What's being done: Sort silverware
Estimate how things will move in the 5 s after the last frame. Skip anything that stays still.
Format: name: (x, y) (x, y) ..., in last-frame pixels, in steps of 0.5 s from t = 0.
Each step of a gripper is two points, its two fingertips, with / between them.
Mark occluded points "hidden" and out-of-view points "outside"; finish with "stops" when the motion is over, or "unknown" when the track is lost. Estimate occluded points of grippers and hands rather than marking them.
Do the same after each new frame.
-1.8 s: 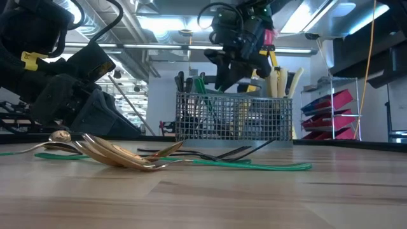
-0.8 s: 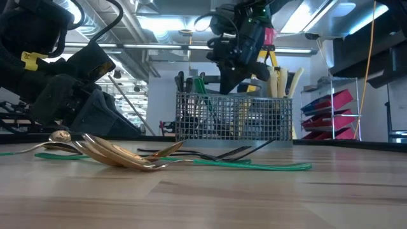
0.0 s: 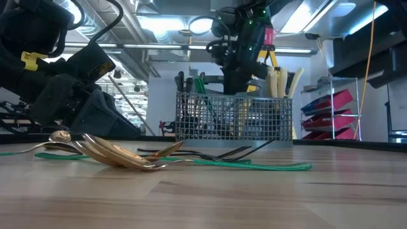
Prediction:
green-handled gold spoon: (224, 116) (225, 116) (225, 116) (227, 116) (227, 116) (227, 116) (227, 116) (225, 112) (228, 102) (236, 85) (245, 75)
robot's right gripper: (229, 97)/(226, 95) (233, 99)/(229, 99) (233, 97)/(230, 98) (241, 105)/(236, 105) (240, 108)/(235, 107) (238, 109)/(236, 108) (234, 108)/(234, 108) (231, 97)/(231, 97) (241, 88)/(241, 88) (245, 69)/(245, 69) (256, 52)/(256, 52)

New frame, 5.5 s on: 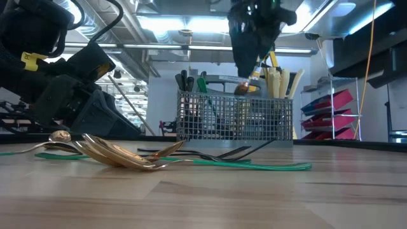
green-handled gold spoon: (252, 73) (262, 92) (263, 106) (262, 113) stops
black fork: (197, 153) (197, 153) (197, 153) (197, 153) (197, 153) (197, 153) (197, 153) (197, 153) (198, 145) (198, 100) (193, 37)
robot's left gripper: (139, 135)/(137, 136) (139, 135)/(136, 136) (138, 136)/(136, 138) (138, 136)/(136, 138) (138, 136)/(136, 138) (138, 136)/(136, 138) (138, 136)/(136, 138) (139, 134)/(137, 137) (142, 129)/(140, 132) (146, 68)/(139, 64) (154, 75)/(155, 74)
robot's right gripper: (262, 58)/(262, 58) (271, 72)/(270, 72) (259, 58)/(255, 58) (227, 45)/(219, 53) (204, 99)/(208, 107) (190, 126)/(199, 123) (185, 134)/(194, 134) (185, 154)/(195, 152) (191, 164)/(192, 163) (188, 102)/(188, 102) (186, 33)/(186, 33)

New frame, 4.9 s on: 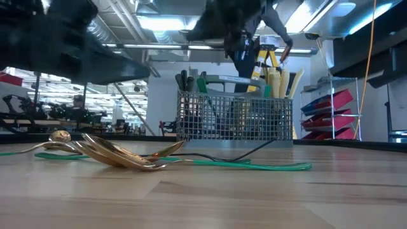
gray cutlery basket: (235, 115) (235, 115) (235, 115) (235, 115) (231, 115) (225, 116) stops
green-handled gold spoon: (262, 113) (262, 113) (262, 113) (262, 113) (257, 113) (250, 113) (250, 113) (250, 113) (250, 113) (250, 113) hidden
black fork: (194, 38) (190, 32) (191, 52) (189, 53) (184, 59) (179, 70) (176, 74) (173, 77) (170, 79) stops
robot's left gripper: (149, 74)/(148, 72) (168, 48)/(173, 49) (180, 55)/(180, 55) (182, 49)/(182, 49) (183, 45)/(183, 45) (185, 45)/(185, 45) (163, 23)/(163, 23) (161, 46)/(161, 46) (176, 101)/(174, 101) (163, 115)/(154, 119) (162, 136)/(151, 143)
robot's right gripper: (188, 42)/(188, 42) (186, 30)/(186, 30) (187, 52)/(187, 52) (188, 60)/(188, 60) (177, 66)/(177, 66) (180, 73)/(180, 73) (178, 72)/(182, 74) (173, 38)/(175, 42) (197, 30)/(193, 35) (225, 94)/(222, 98) (211, 145)/(211, 144)

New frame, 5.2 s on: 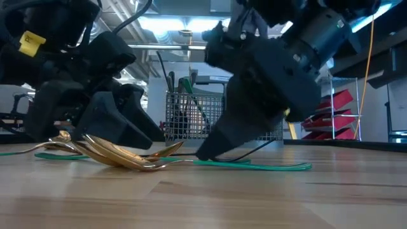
black fork: (212, 156) (203, 155) (202, 155) (200, 155) (202, 154) (204, 154) (203, 128) (212, 97) (204, 58) (182, 23) (178, 25)
green-handled gold spoon: (159, 158) (146, 157) (144, 157) (142, 157) (141, 157) (140, 157) (170, 155) stops
green-handled gold spoon: (111, 154) (109, 154) (109, 154) (105, 153) (94, 153) (83, 153) (97, 153) stops
robot's left gripper: (161, 138)/(150, 146) (160, 139)/(149, 148) (159, 140)/(148, 149) (162, 140)/(153, 149) (162, 140)/(153, 149) (175, 111)/(169, 110) (170, 71)/(170, 72) (150, 65)/(156, 69) (140, 85)/(145, 91) (140, 93)/(145, 98) (153, 90)/(160, 94)
robot's right gripper: (200, 156)/(202, 154) (192, 156)/(194, 156) (191, 157)/(194, 158) (189, 162)/(192, 163) (181, 167)/(183, 167) (189, 163)/(189, 163) (215, 126)/(215, 126) (214, 98)/(214, 98) (205, 58)/(205, 58) (174, 16)/(174, 16) (184, 26)/(184, 26)

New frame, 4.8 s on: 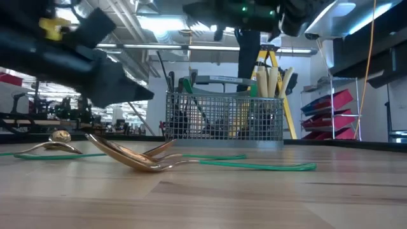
black fork: (167, 79) (167, 79) (167, 79) (170, 79) (175, 80) (180, 81) stops
black fork: (179, 12) (175, 40) (170, 53) (170, 55) (169, 59) (168, 63) (168, 64) (166, 64) (163, 64) (162, 57) (163, 53)
robot's left gripper: (145, 90)/(152, 95) (157, 63)/(158, 63) (151, 56)/(151, 56) (153, 59)/(153, 59) (161, 65)/(161, 65) (163, 58)/(163, 58) (167, 50)/(167, 50) (167, 50)/(167, 50) (169, 39)/(169, 39) (156, 26)/(156, 26) (139, 44)/(139, 44)
robot's right gripper: (183, 8)/(183, 8) (173, 45)/(173, 45) (172, 55)/(172, 55) (171, 61)/(171, 61) (171, 67)/(171, 67) (170, 68)/(170, 68) (169, 69)/(169, 69) (167, 66)/(167, 66) (165, 64)/(165, 64) (165, 59)/(165, 59) (166, 54)/(166, 54)

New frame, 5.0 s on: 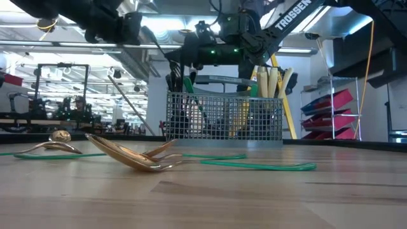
black fork: (182, 81) (182, 81) (182, 82) (180, 83) (173, 86) (173, 88) (174, 88) (174, 88) (174, 89) (174, 89) (174, 85)
black fork: (163, 53) (164, 58) (165, 64) (166, 68) (168, 80) (177, 92) (186, 102) stops
robot's left gripper: (139, 44)/(139, 44) (151, 56)/(151, 56) (156, 52)/(156, 52) (159, 55)/(159, 55) (159, 55)/(159, 55) (159, 56)/(159, 56) (148, 51)/(148, 51) (146, 61)/(146, 61) (144, 63)/(144, 63) (140, 67)/(140, 67) (141, 76)/(141, 76)
robot's right gripper: (166, 54)/(166, 54) (166, 67)/(166, 67) (167, 66)/(167, 66) (167, 71)/(167, 71) (166, 69)/(169, 71) (174, 44)/(177, 47) (186, 48)/(188, 52) (171, 63)/(176, 65) (169, 64)/(175, 66) (169, 66)/(169, 66) (170, 64)/(170, 64)

